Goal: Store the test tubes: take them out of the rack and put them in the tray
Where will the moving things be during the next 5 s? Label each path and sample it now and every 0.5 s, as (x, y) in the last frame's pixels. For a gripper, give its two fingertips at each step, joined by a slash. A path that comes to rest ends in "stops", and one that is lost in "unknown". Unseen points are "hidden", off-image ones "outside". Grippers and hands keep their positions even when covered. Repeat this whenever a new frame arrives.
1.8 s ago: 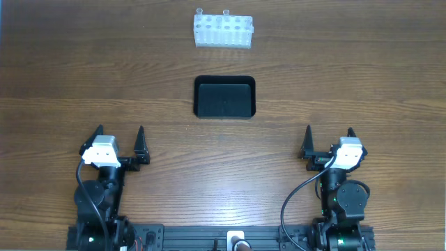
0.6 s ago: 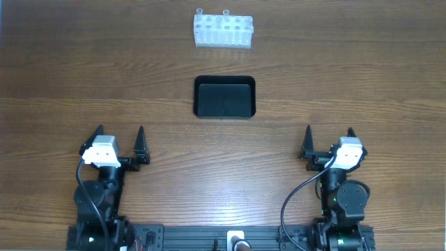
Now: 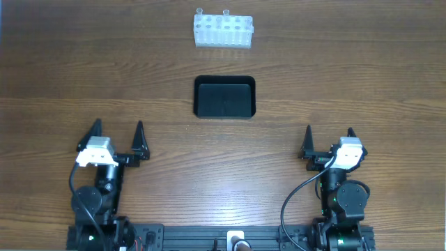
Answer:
robot's left gripper: (101, 119)/(139, 121) (108, 52)/(147, 54) (166, 7)/(200, 11) (176, 6)/(208, 9) (186, 8)/(210, 10) (191, 9)/(208, 10) (194, 9)/(206, 10) (197, 8)/(205, 9) (198, 9)/(203, 9) (199, 9)/(203, 9) outside

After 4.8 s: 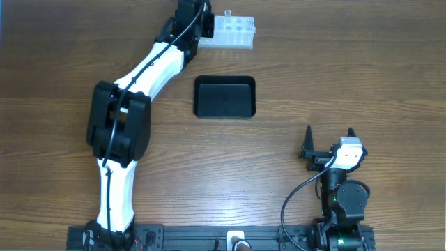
clear test tube: hidden hidden hidden (210, 91) (209, 97) (224, 106) (236, 110) stops
robot's left gripper: (201, 8)/(205, 9) outside (200, 54)/(204, 53) (205, 75)/(209, 74) (199, 79)/(205, 79) (201, 48)/(218, 47) (214, 10)/(233, 10) (214, 14)/(230, 14) (218, 19)/(226, 19) (220, 19)/(224, 19) (221, 9)/(225, 9)

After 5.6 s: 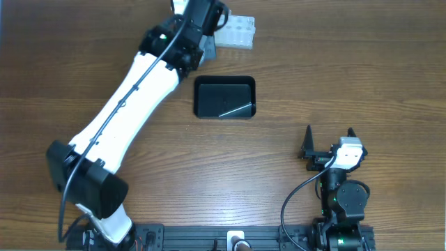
clear test tube: hidden (208, 84) (206, 89) (204, 95) (203, 100) stops
robot's left gripper: (190, 37)/(195, 36) (203, 69)/(207, 68) (204, 78)/(208, 77) (192, 77)/(210, 75) (105, 63)/(140, 58) (101, 107)/(142, 110) (108, 119)/(147, 123) (112, 125)/(149, 129) stops
robot's right gripper: (310, 127)/(348, 129) (310, 127)/(348, 129) (310, 127)/(348, 129) (310, 127)/(348, 129) (310, 127)/(348, 129) (310, 127)/(348, 129) (310, 127)/(348, 129) (310, 127)/(348, 129) (310, 127)/(348, 129) (310, 127)/(348, 129) (311, 108)/(350, 110)

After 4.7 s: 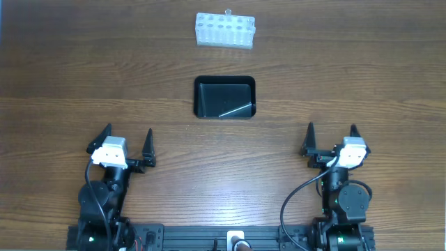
clear test tube: (228, 20) (228, 20) hidden hidden hidden hidden hidden hidden hidden hidden (226, 67)
robot's right gripper: (313, 123)/(351, 126) (300, 82)/(339, 80) (223, 51)/(256, 43) (207, 13)/(239, 11) (213, 13)/(239, 12) (218, 9)/(237, 8) (222, 13)/(234, 13) (226, 12)/(231, 12) (227, 12)/(230, 12) outside (229, 41)/(231, 41)

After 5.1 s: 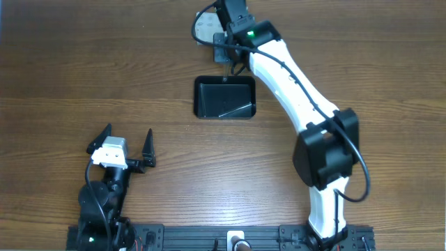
clear test tube: (226, 67) (219, 86) (216, 96) stops
robot's right gripper: (225, 50)/(227, 50) (218, 68)/(220, 68) (215, 80)/(217, 80) (208, 82)/(221, 82) (212, 39)/(235, 37) (240, 13)/(265, 10) (246, 16)/(257, 16) (248, 18)/(253, 18) (249, 17)/(250, 17) outside (235, 36)/(237, 36)

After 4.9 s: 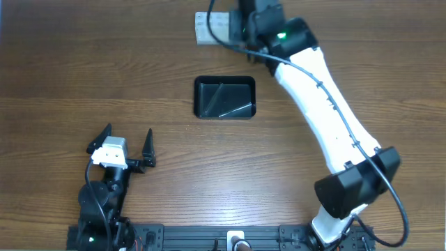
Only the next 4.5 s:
clear test tube: hidden (222, 86) (223, 95) (224, 104) (224, 109) stops
robot's right gripper: (242, 23)/(245, 23) (222, 68)/(224, 68) (220, 81)/(225, 81) (216, 76)/(239, 76) (317, 37)/(361, 41) (320, 113)/(361, 118) (317, 121)/(356, 127) (317, 125)/(356, 131) stops

